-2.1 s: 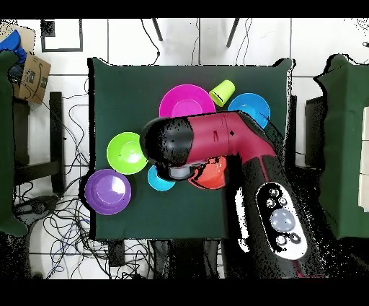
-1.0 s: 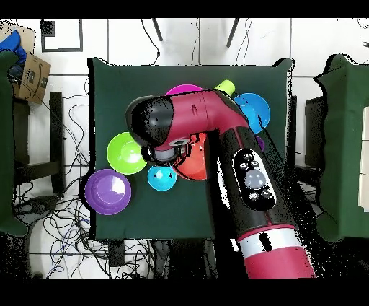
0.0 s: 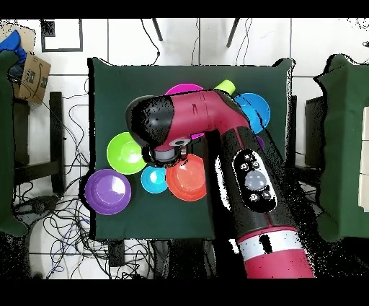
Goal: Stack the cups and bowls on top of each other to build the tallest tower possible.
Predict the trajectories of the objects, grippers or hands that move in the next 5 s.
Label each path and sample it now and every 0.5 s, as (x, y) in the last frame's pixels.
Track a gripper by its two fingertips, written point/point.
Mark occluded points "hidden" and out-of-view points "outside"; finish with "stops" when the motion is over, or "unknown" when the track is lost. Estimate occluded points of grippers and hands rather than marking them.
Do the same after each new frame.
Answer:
gripper: (165, 162)/(178, 160) (165, 160)/(179, 159) (169, 164)/(183, 162) (175, 172)/(189, 171) (176, 186)/(189, 184) (177, 193)/(191, 192) (178, 197)/(191, 196) (186, 196)/(199, 196) (197, 195)/(211, 195) (219, 196)/(233, 198) (247, 201)/(261, 204)

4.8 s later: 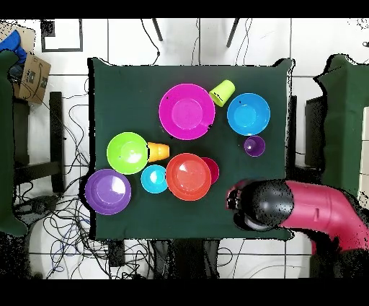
gripper: (242, 200)/(256, 203) (256, 201)/(270, 203) (255, 201)/(268, 202) (250, 195)/(263, 195) (233, 182)/(245, 181) (225, 181)/(236, 178) (230, 181)/(240, 176) (247, 187)/(258, 182) (262, 202)/(274, 198) (265, 213)/(278, 208) (259, 217)/(271, 213)

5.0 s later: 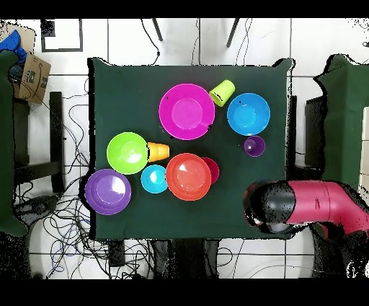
red-orange bowl: (189, 177) (189, 177) (189, 177) (189, 177) (189, 177) (189, 177) (189, 177) (189, 177) (180, 171) (171, 165) (171, 164)
light blue cup: (155, 179) (155, 179) (155, 179) (155, 179) (155, 179) (155, 179) (155, 179) (155, 179) (149, 180) (145, 182) (144, 183)
dark pink cup: (206, 171) (206, 171) (206, 171) (206, 171) (206, 171) (206, 171) (206, 171) (206, 171) (199, 166) (191, 158) (187, 159)
orange cup: (158, 152) (158, 152) (158, 152) (158, 152) (158, 152) (158, 152) (158, 152) (158, 152) (158, 152) (154, 147) (153, 144)
gripper: (259, 216)/(272, 212) (261, 208)/(273, 204) (256, 210)/(267, 207) (252, 211)/(263, 208) (245, 212)/(255, 208) (244, 216)/(254, 211) (234, 208)/(244, 203) (222, 190)/(231, 185) (210, 176)/(218, 170) (202, 169)/(210, 163) (202, 164)/(211, 158)

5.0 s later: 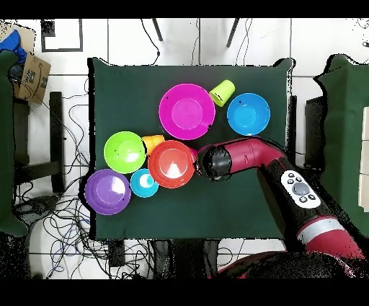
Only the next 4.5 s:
gripper: (201, 165)/(210, 160) (207, 162)/(216, 157) (219, 160)/(230, 155) (225, 161)/(236, 156) (213, 159)/(225, 154) (202, 160)/(214, 155) (195, 156)/(207, 151) (192, 151)/(204, 147) (189, 142)/(201, 139) (187, 144)/(199, 140)

